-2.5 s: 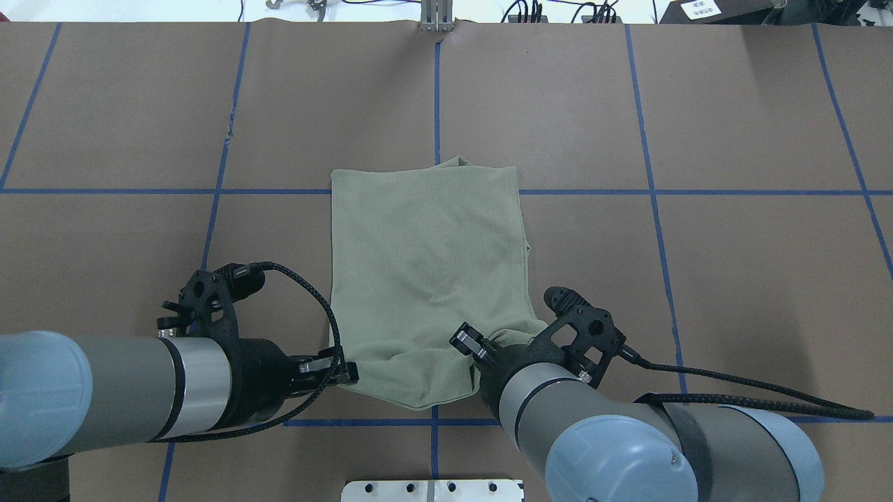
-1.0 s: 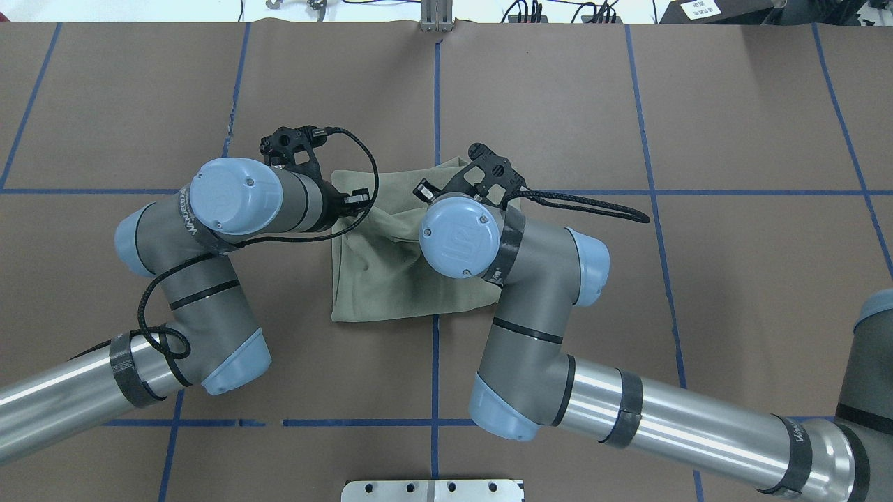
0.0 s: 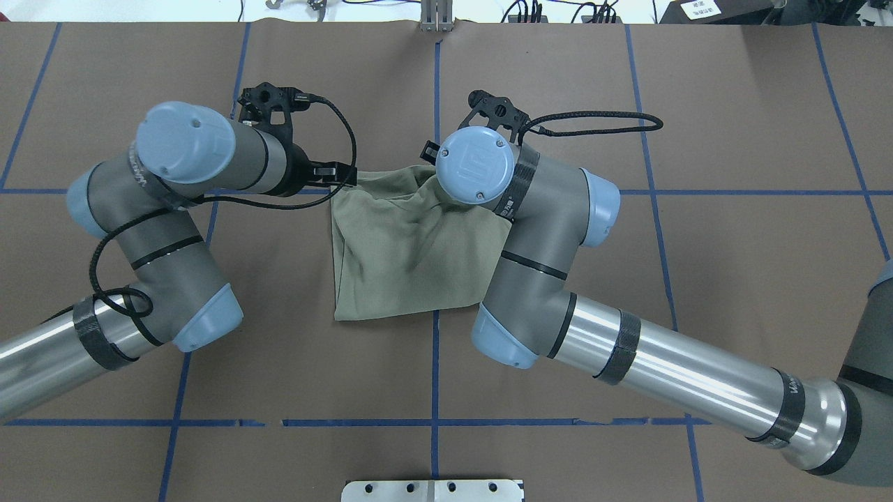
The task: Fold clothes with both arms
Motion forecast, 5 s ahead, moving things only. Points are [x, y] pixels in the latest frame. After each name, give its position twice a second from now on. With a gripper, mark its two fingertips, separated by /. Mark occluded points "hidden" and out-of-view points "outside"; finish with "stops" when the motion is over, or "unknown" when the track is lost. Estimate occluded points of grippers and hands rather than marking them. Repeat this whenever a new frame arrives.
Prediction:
olive green garment: [427, 241] [427, 241] [427, 241] [427, 241] [427, 241] [427, 241] [427, 241] [431, 234] [437, 224] stops
robot's left gripper: [298, 178]/[347, 180] [273, 166]/[322, 173] [271, 166]/[320, 173] [269, 169]/[318, 175] [269, 170]/[318, 175] [268, 172]/[317, 177] [267, 175]/[316, 179] [268, 176]/[317, 179] [266, 177]/[315, 181] [275, 182]/[324, 184] [306, 188]/[346, 178]
robot's right gripper: [441, 164]/[487, 187] [413, 213]/[464, 226] [419, 195]/[468, 203] [432, 175]/[476, 184] [435, 170]/[468, 181] [431, 168]/[460, 181] [442, 173]/[454, 178] [464, 158]/[465, 159] [493, 143]/[494, 143] [449, 132]/[480, 139] [438, 112]/[490, 119]

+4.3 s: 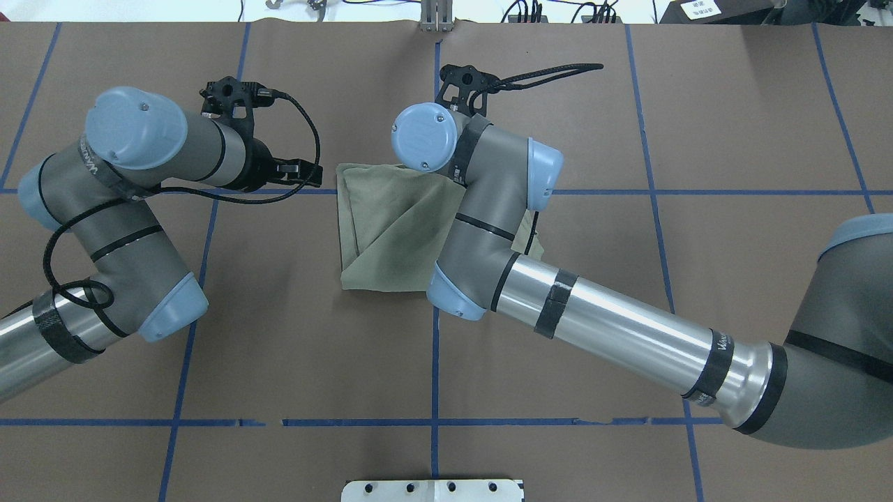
olive green garment: [438, 224] [438, 224] [438, 224] [438, 224] [438, 224] [438, 224] [428, 217] [420, 213] stops
robot's left gripper: [269, 179]/[318, 181] [297, 189]/[342, 183] [318, 182]/[351, 173] [337, 189]/[367, 180] [350, 189]/[363, 186] [347, 181]/[348, 180] [328, 160]/[329, 160] [304, 163]/[325, 162] [213, 162]/[262, 172] [35, 155]/[89, 181] outside
robot's right gripper: [468, 139]/[487, 144] [431, 116]/[481, 125] [459, 114]/[513, 118] [469, 119]/[522, 123] [471, 121]/[524, 124] [471, 122]/[524, 126] [473, 123]/[526, 127] [477, 128]/[530, 130] [538, 110]/[593, 105] [746, 89]/[800, 73] outside

